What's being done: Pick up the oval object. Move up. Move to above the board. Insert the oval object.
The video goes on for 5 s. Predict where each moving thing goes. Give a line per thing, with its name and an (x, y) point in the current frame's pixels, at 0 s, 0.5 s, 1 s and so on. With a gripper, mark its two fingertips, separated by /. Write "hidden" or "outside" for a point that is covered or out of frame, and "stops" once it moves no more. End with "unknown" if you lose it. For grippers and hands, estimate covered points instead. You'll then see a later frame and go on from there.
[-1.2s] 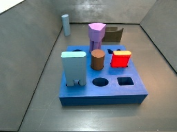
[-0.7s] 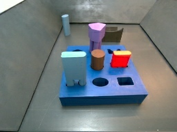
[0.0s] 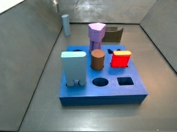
light blue oval peg: (66, 25) (66, 25) (66, 25) (64, 25) (64, 24) (64, 18) (63, 12) (61, 5) (60, 0) hidden hidden
gripper: (75, 14)/(59, 13) (75, 21)/(60, 19) (73, 25)/(59, 23) (68, 24)/(62, 23) (68, 24)/(62, 23) (69, 19)/(62, 18) (68, 12)/(61, 11) outside outside outside outside

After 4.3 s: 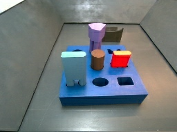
light blue oval peg: hidden hidden hidden hidden hidden hidden (87, 0) (99, 1) (107, 3) (108, 12) (112, 31)
gripper: outside outside outside outside outside outside outside outside outside outside (119, 31)/(112, 23)

